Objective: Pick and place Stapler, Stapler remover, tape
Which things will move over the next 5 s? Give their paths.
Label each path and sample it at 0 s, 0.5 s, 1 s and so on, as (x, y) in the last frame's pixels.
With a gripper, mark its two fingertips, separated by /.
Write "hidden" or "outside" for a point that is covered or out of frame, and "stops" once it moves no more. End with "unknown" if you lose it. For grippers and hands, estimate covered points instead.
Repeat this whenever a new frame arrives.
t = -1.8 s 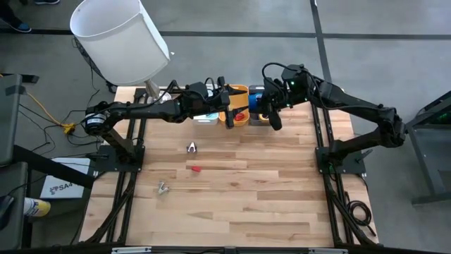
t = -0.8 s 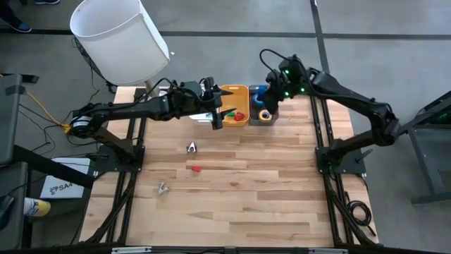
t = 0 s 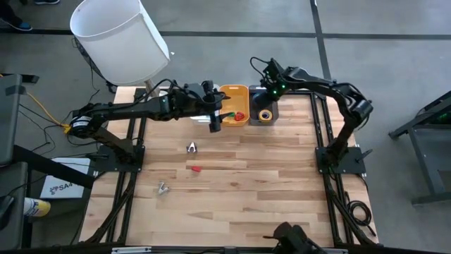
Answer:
robot's left gripper: (230, 98)/(232, 112) (225, 102)/(228, 115) (220, 104)/(223, 117) (197, 115)/(201, 126) (179, 122)/(186, 132) (174, 134)/(180, 145) (169, 144)/(172, 155) (162, 157)/(165, 168) (159, 165)/(162, 177) (154, 173)/(159, 185) (157, 179)/(162, 195)
robot's right gripper: (262, 103)/(263, 102) (264, 103)/(267, 101) (264, 100)/(268, 97) (267, 92)/(271, 89) (268, 91)/(273, 88) (269, 93)/(274, 89) (270, 95)/(275, 91) stops

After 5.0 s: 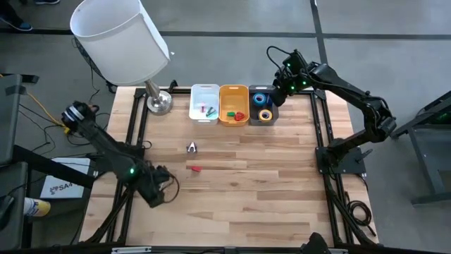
gray staple remover: hidden hidden (163, 188) (163, 188) hidden hidden hidden hidden hidden (215, 133) (221, 122)
robot's left gripper: (158, 179)/(162, 194) (153, 189)/(162, 202) (156, 187)/(165, 200) (159, 186)/(167, 199) (160, 184)/(169, 196) (161, 186)/(168, 195) (164, 189)/(167, 192) (178, 173)/(181, 175) (195, 150)/(197, 153) (214, 131)/(216, 134) (220, 119)/(222, 122)
robot's right gripper: (272, 97)/(276, 93) (272, 97)/(276, 93) (273, 98)/(277, 94) (273, 99)/(277, 95) (273, 99)/(277, 95) (273, 99)/(278, 95) (273, 99)/(277, 96) (266, 104)/(269, 99) (248, 112)/(249, 106) (236, 120)/(235, 113) (227, 123)/(226, 115)

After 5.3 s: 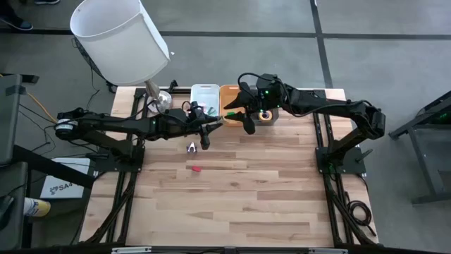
gray staple remover: (221, 121) (213, 114) (208, 109) (206, 109) hidden (204, 113) stops
robot's left gripper: (220, 118)/(222, 122) (205, 105)/(208, 107) (201, 107)/(203, 109) (201, 110)/(204, 112) (200, 107)/(206, 113) (197, 105)/(202, 115) (180, 119)/(188, 127) (180, 127)/(190, 133) (182, 128)/(193, 133) (184, 133)/(195, 137) (184, 137)/(195, 141)
robot's right gripper: (224, 117)/(224, 109) (229, 108)/(230, 101) (245, 102)/(247, 96) (247, 102)/(249, 95) (248, 103)/(250, 97) (250, 105)/(252, 99) (250, 105)/(252, 99) (249, 105)/(252, 99) (250, 103)/(253, 98) (251, 103)/(254, 97) (257, 99)/(261, 93)

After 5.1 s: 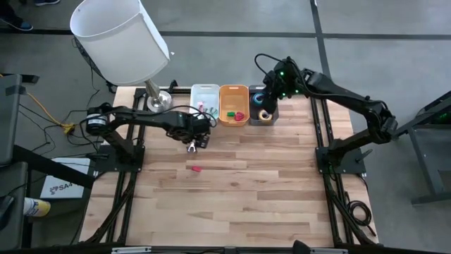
robot's left gripper: (185, 137)/(196, 141) (186, 140)/(198, 144) (186, 146)/(200, 150) (186, 146)/(199, 149) (190, 149)/(197, 151) (193, 148)/(197, 150) (204, 126)/(208, 129) (198, 111)/(203, 113) (200, 105)/(204, 107) (200, 111)/(204, 114) (195, 110)/(203, 116)

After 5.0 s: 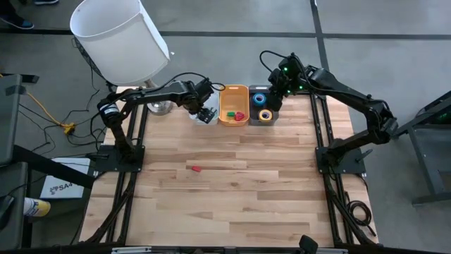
robot's left gripper: (195, 110)/(203, 116) (195, 107)/(205, 115) (197, 130)/(197, 143) (200, 148)/(193, 162) (196, 158)/(190, 172) (196, 160)/(191, 174) (195, 161)/(191, 174) (198, 163)/(195, 172) (196, 163)/(193, 171) (195, 166)/(194, 169) (207, 157)/(206, 160)

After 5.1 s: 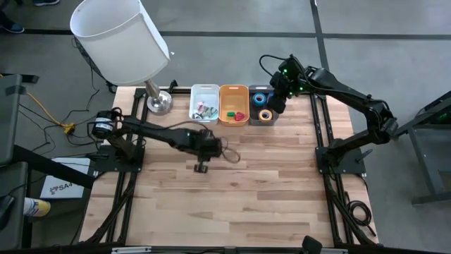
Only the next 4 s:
red mini stapler: hidden hidden (229, 104) (230, 107) hidden hidden hidden (232, 116) (232, 116)
robot's left gripper: (210, 152)/(210, 154) (224, 115)/(225, 118) (227, 104)/(228, 107) (228, 108)/(230, 110) (229, 108)/(230, 110) (231, 102)/(237, 110) (236, 93)/(240, 104) (220, 92)/(224, 106) (193, 108)/(197, 122)
robot's right gripper: (270, 99)/(273, 93) (270, 98)/(273, 92) (270, 97)/(273, 91) (271, 95)/(275, 90) (269, 94)/(273, 88) (269, 95)/(273, 89) (272, 92)/(276, 86) (271, 102)/(275, 97) (273, 112)/(275, 107)

